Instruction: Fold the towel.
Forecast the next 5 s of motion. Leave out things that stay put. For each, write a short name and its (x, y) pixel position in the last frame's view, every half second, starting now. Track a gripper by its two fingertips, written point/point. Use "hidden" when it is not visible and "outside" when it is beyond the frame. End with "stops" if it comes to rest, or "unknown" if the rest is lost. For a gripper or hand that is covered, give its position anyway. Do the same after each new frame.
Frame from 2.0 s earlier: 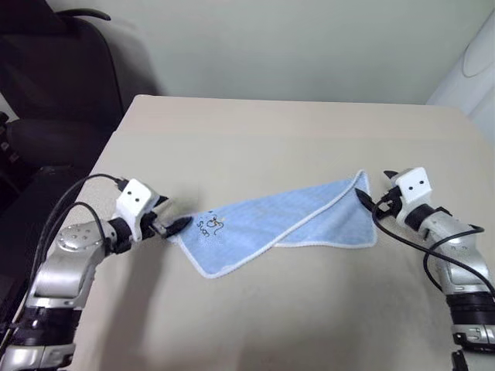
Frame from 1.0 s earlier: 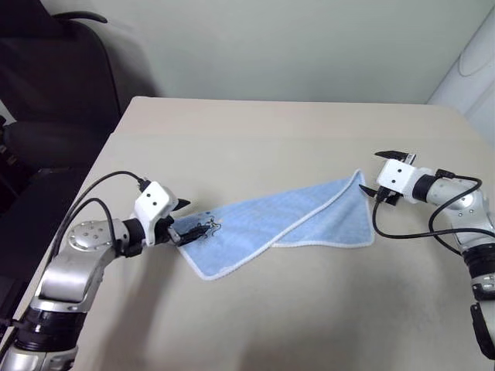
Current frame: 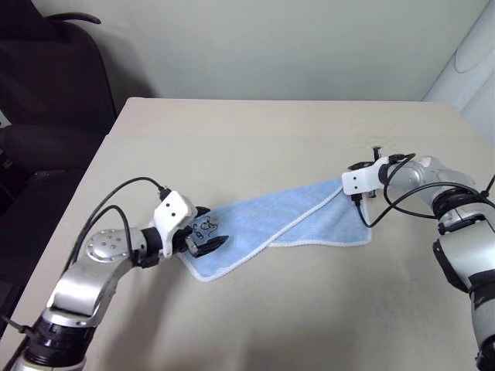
light blue towel: (276, 222) (275, 222) (275, 222) (279, 197) (289, 155) (298, 113) (304, 177) (293, 208) (275, 203) (271, 202) (269, 203)
left gripper: (210, 209)/(229, 237) (217, 230)/(223, 261) (224, 251)/(218, 286) (222, 215)/(217, 237) (218, 144)/(216, 158) (214, 74)/(214, 78) (205, 191)/(205, 194) (201, 223)/(202, 227) (185, 201)/(194, 208) (163, 172)/(185, 184) (203, 196)/(218, 215)
right gripper: (349, 190)/(347, 168) (347, 188)/(348, 169) (346, 186)/(348, 171) (362, 163)/(365, 154) (394, 127)/(396, 122) (426, 92)/(428, 89) (421, 188)/(421, 185) (394, 190)/(395, 185) (359, 172)/(364, 170) (387, 172)/(403, 176) (352, 185)/(357, 183)

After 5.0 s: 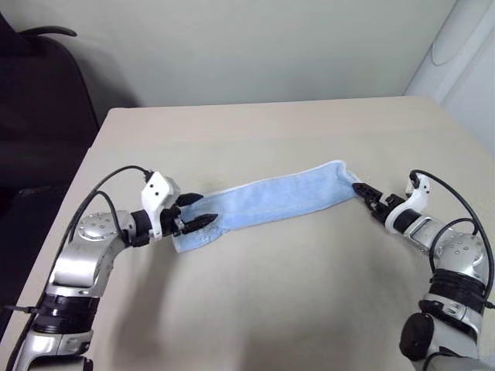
light blue towel: (269, 203) (265, 204) (267, 206) (271, 203) (255, 211) (249, 213) (240, 216) (234, 216) (232, 216) (229, 216) (238, 202)
left gripper: (203, 196)/(218, 215) (204, 235)/(215, 259) (210, 242)/(219, 267) (219, 234)/(229, 256) (207, 220)/(221, 237) (206, 219)/(222, 231) (198, 222)/(216, 225) (201, 244)/(209, 245) (196, 233)/(201, 234) (188, 238)/(191, 240) (195, 196)/(197, 198)
right gripper: (352, 185)/(357, 183) (332, 171)/(335, 168) (356, 179)/(358, 176) (349, 158)/(350, 156) (292, 201)/(295, 189) (289, 201)/(299, 181) (282, 201)/(286, 196) (272, 195)/(274, 194) (267, 190)/(270, 188) (268, 188)/(270, 186) (271, 185)/(273, 184)

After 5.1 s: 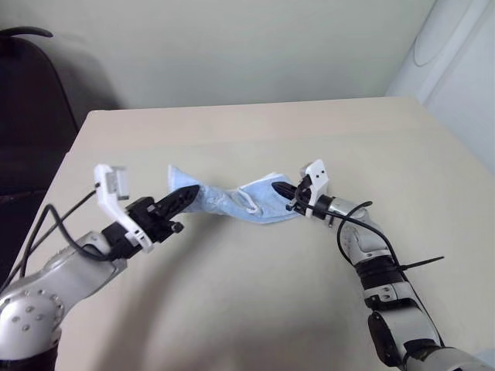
light blue towel: (240, 199) (265, 198) (260, 202) (255, 200) (258, 202) (258, 200) (257, 200) (254, 200) (265, 195) (391, 154) (415, 172)
left gripper: (197, 185)/(200, 187) (284, 182)/(286, 185) (297, 185)/(316, 199) (190, 139)/(214, 139) (183, 183)/(209, 186) (213, 200)/(237, 210) (216, 199)/(240, 209) (214, 206)/(238, 216) (214, 206)/(238, 216) (215, 203)/(238, 213) (217, 201)/(240, 209)
right gripper: (271, 185)/(274, 183) (306, 165)/(308, 164) (333, 163)/(336, 162) (282, 165)/(284, 164) (262, 203)/(265, 202) (283, 181)/(302, 171) (285, 189)/(293, 187) (269, 200)/(287, 194) (292, 192)/(294, 191) (414, 149)/(417, 147) (417, 189)/(421, 186)

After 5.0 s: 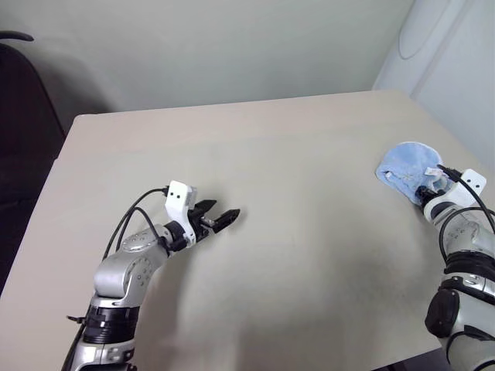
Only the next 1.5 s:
left gripper: (217, 201)/(240, 209) (216, 197)/(239, 204) (212, 192)/(236, 199) (207, 190)/(232, 196)
right gripper: (417, 189)/(421, 186) (423, 170)/(428, 162) (378, 174)/(391, 163) (305, 199)/(329, 190)

